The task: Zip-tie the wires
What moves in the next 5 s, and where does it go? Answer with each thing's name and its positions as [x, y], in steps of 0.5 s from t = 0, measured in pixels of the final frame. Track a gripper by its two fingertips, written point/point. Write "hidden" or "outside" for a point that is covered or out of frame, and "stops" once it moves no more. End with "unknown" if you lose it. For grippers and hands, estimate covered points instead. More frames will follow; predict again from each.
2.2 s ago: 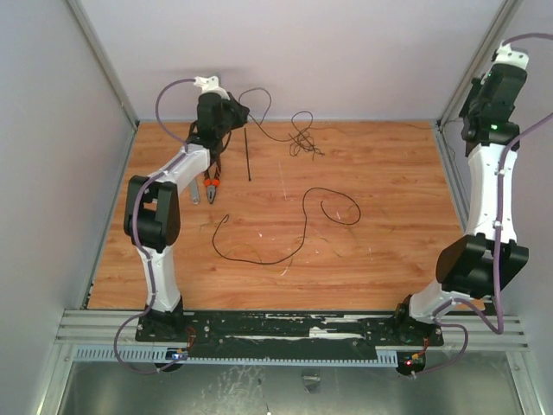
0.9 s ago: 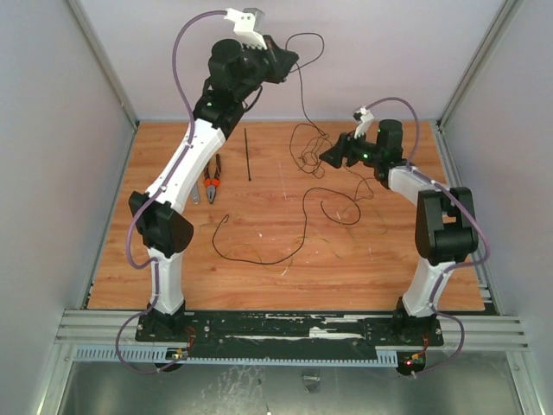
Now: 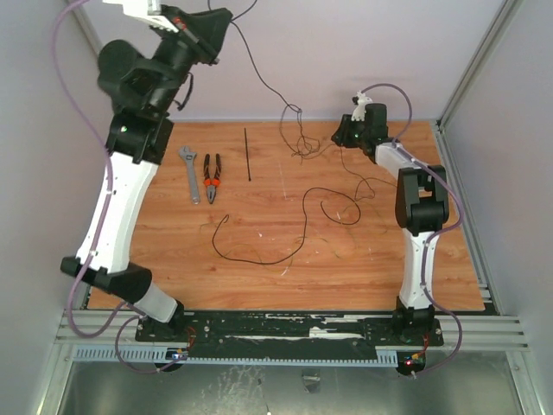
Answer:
thick black wire: [273, 91] [261, 117] [271, 103] [269, 98] [256, 86] [228, 77] [192, 119] [197, 121] [228, 99] [261, 94] [275, 96]
long thin dark wire: [352, 177] [330, 196] [326, 187] [326, 187] [339, 181] [376, 170] [388, 180] [389, 179] [392, 178] stops
short thin dark wire: [308, 149] [260, 206] [281, 174] [283, 173] [311, 155] [391, 125] [413, 177] stops
left gripper: [232, 13]/[231, 17] [254, 32]/[253, 36] [257, 41]/[256, 45] [251, 35]/[251, 40] [209, 29]/[209, 33] [129, 32]/[131, 35] [156, 55]/[157, 59] [186, 72]/[186, 77] [205, 56]/[204, 61] [245, 43]/[244, 47] [259, 38]/[258, 43]
right gripper: [332, 138]/[338, 144] [320, 143]/[336, 151] [288, 161]/[306, 169] [291, 159]/[302, 166] [329, 150]/[332, 152] [410, 128]/[412, 131] [406, 155]/[414, 158] [371, 153]/[387, 160] [318, 148]/[332, 161] [291, 164]/[305, 176] [281, 163]/[294, 176]

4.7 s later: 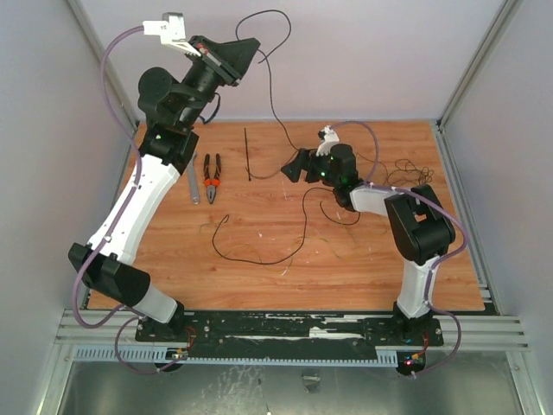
thick black wire: [270, 95] [279, 96] [283, 118] [281, 163] [279, 202] [278, 220] [277, 231] [282, 237] stops
left gripper: [259, 41]/[258, 46] [259, 36]/[258, 40] [250, 64]/[249, 68] [229, 131]/[229, 135] [214, 188]/[214, 191] [211, 212]/[211, 216] [212, 227]/[212, 230] [202, 224]/[213, 227] [199, 194]/[216, 197] [205, 161]/[224, 163] [220, 147]/[236, 149]
right gripper: [281, 169]/[294, 182] [281, 157]/[294, 172] [298, 164]/[308, 175] [330, 190]/[336, 196] [353, 215]/[355, 217] [353, 231]/[356, 231] [355, 240]/[357, 240] [349, 237]/[367, 232] [348, 209]/[372, 204] [351, 180]/[373, 177] [349, 176]/[366, 174]

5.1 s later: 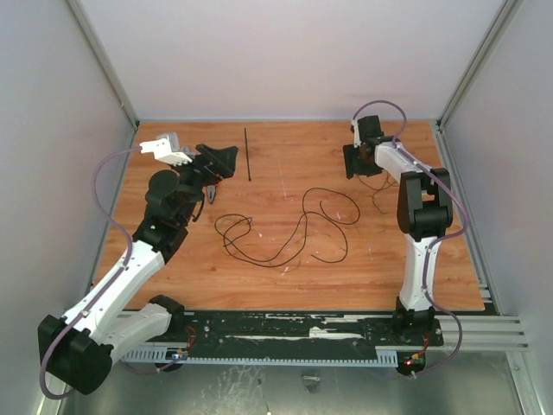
long thin dark wire: [395, 176] [395, 177] [394, 132] [341, 94] [338, 95] [340, 100] [339, 104] [343, 102] [392, 94] [412, 100] [366, 108]
short thin dark wire: [415, 174] [415, 174] [398, 160] [321, 144] [330, 162] [329, 168] [329, 170] [328, 173] [303, 165] [279, 140] [281, 173]
left gripper: [222, 147]/[238, 149] [226, 146]/[242, 149] [250, 131]/[265, 134] [266, 121]/[281, 124] [285, 144]/[299, 149] [312, 153]/[324, 161] [329, 164]/[340, 174] [343, 160]/[350, 166] [308, 151]/[311, 155] [283, 132]/[285, 134] [270, 126]/[282, 152]
right gripper: [348, 178]/[364, 176] [356, 176]/[359, 176] [380, 86]/[383, 87] [362, 33]/[363, 37] [346, 34]/[348, 38] [342, 35]/[344, 39] [343, 37]/[345, 41] [347, 38]/[349, 41] [404, 26]/[405, 30] [409, 39]/[410, 43] [381, 48]/[383, 51]

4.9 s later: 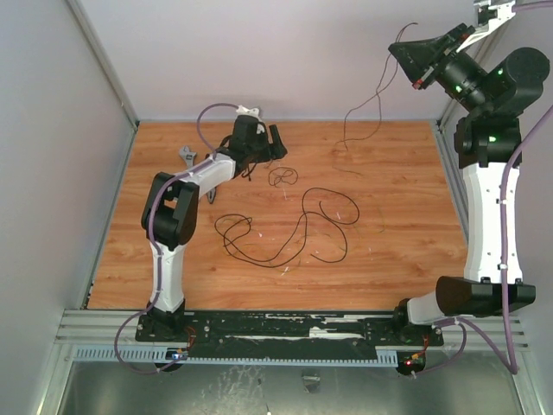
long thin dark wire: [370, 107] [341, 115] [271, 125] [270, 200] [281, 228] [283, 229] [288, 228] [293, 226] [298, 225] [295, 199] [285, 180]
left gripper: [276, 127]/[287, 153] [240, 121]/[257, 147] [191, 124]/[214, 141] [179, 150]/[202, 166] [216, 161]/[230, 184] [262, 166]/[266, 196] [264, 178]/[267, 199] [264, 190]/[268, 201] [265, 202]/[269, 204] [213, 167]/[215, 170] [180, 148]/[181, 151]
right gripper: [389, 47]/[391, 50] [336, 54]/[338, 58] [271, 84]/[273, 88] [276, 159]/[278, 161] [293, 194]/[295, 197] [303, 207]/[305, 210] [309, 206]/[310, 209] [314, 205]/[316, 208] [319, 204]/[321, 207] [348, 197]/[350, 200] [370, 195]/[371, 198]

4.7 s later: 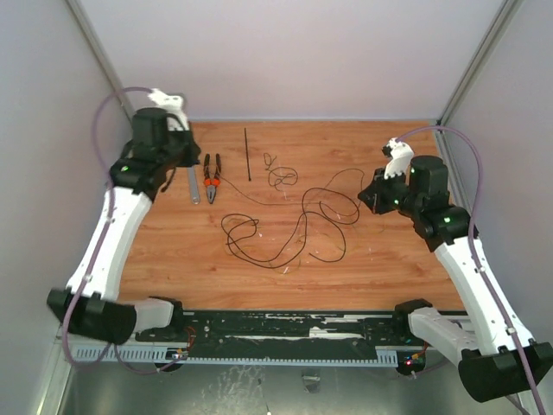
long thin dark wire: [294, 190] [280, 176] [278, 184] [288, 224] [291, 241] [297, 244] [305, 245] [311, 246] stops
left gripper: [196, 156]/[198, 159] [173, 144]/[174, 148] [169, 157]/[170, 160] [194, 201]/[194, 204] [202, 212]/[203, 216] [215, 221]/[215, 224] [212, 206]/[218, 218] [202, 171]/[219, 197] [198, 164]/[219, 183] stops
right gripper: [358, 195]/[359, 198] [375, 195]/[376, 198] [382, 200]/[383, 203] [371, 215]/[372, 219] [360, 228]/[362, 233] [362, 222]/[367, 233] [357, 202]/[364, 216] [344, 179]/[353, 192] [299, 168]/[309, 176] [277, 169]/[289, 176] [275, 170]/[286, 177]

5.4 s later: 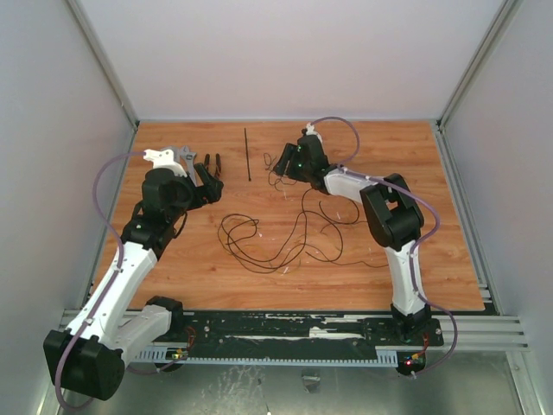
short thin dark wire: [281, 173] [281, 173] [281, 173] [302, 128] [319, 118] [324, 127] [326, 140] [319, 137] stops
left gripper: [201, 166]/[223, 184] [202, 166]/[224, 184] [202, 165]/[224, 183] [210, 143]/[234, 161] [238, 148]/[262, 162] [260, 159]/[281, 173] [278, 170]/[296, 185] [300, 181]/[316, 199] [305, 184]/[321, 202] [303, 185]/[319, 202] [306, 194]/[312, 202]
right gripper: [273, 170]/[284, 177] [276, 172]/[283, 177] [283, 173]/[285, 176] [299, 99]/[301, 102] [313, 77]/[315, 81] [316, 84]/[318, 87] [316, 94]/[318, 97] [318, 99]/[319, 102] stops

